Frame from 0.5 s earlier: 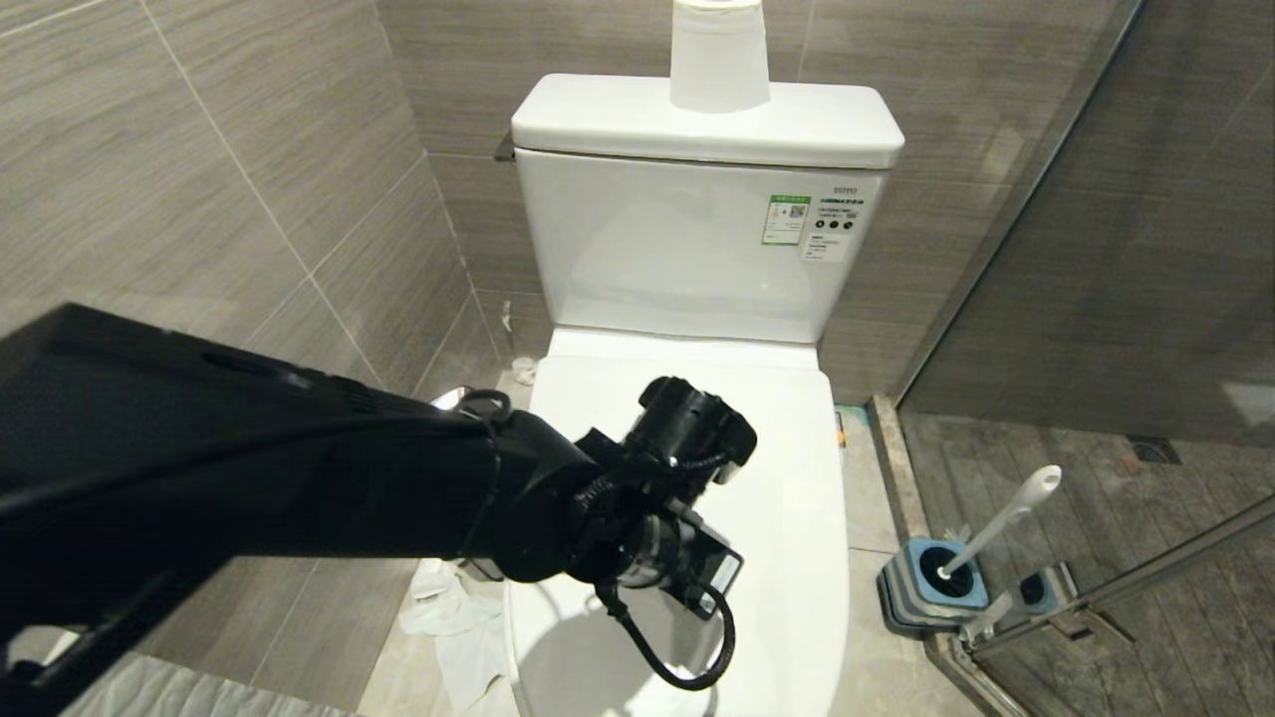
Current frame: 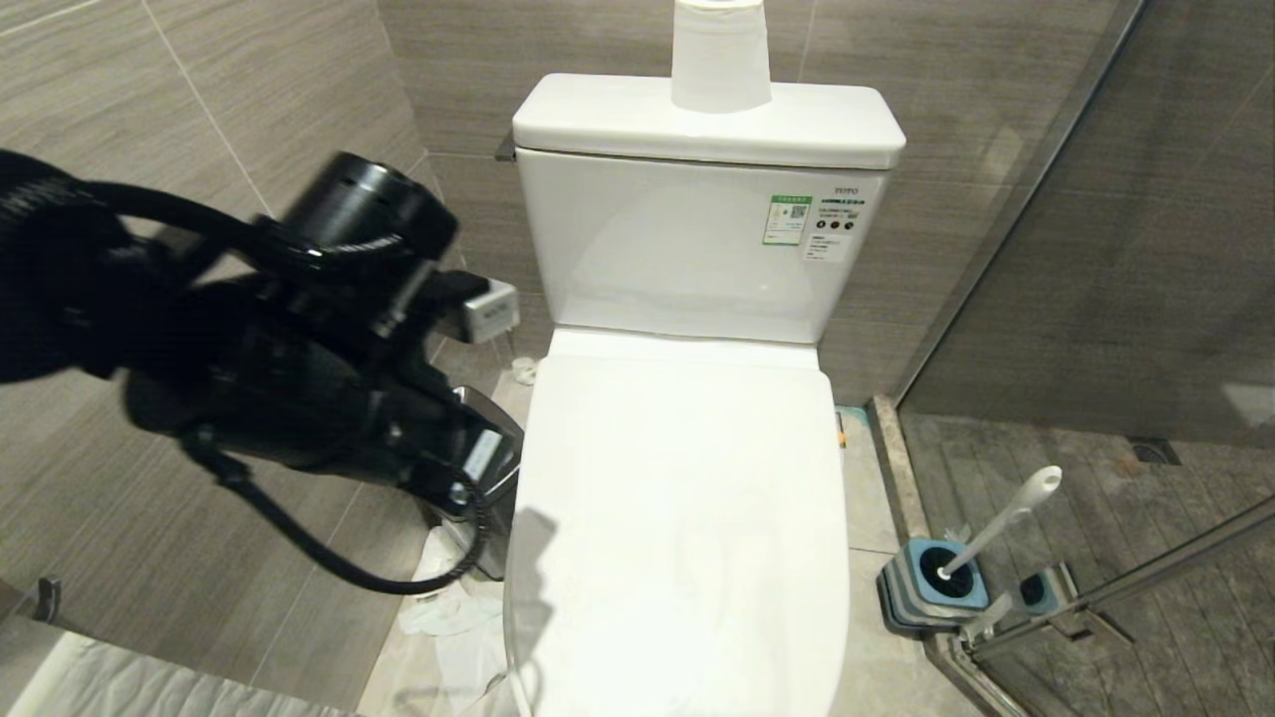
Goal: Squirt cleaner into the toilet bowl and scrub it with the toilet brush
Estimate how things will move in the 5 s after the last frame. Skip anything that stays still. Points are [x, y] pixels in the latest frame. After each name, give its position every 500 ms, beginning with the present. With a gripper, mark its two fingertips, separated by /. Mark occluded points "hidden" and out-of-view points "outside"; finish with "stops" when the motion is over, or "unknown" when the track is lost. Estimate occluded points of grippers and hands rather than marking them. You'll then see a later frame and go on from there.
robot's left gripper: [489, 458]/[492, 460] [111, 368]/[114, 369] outside outside outside outside outside stops

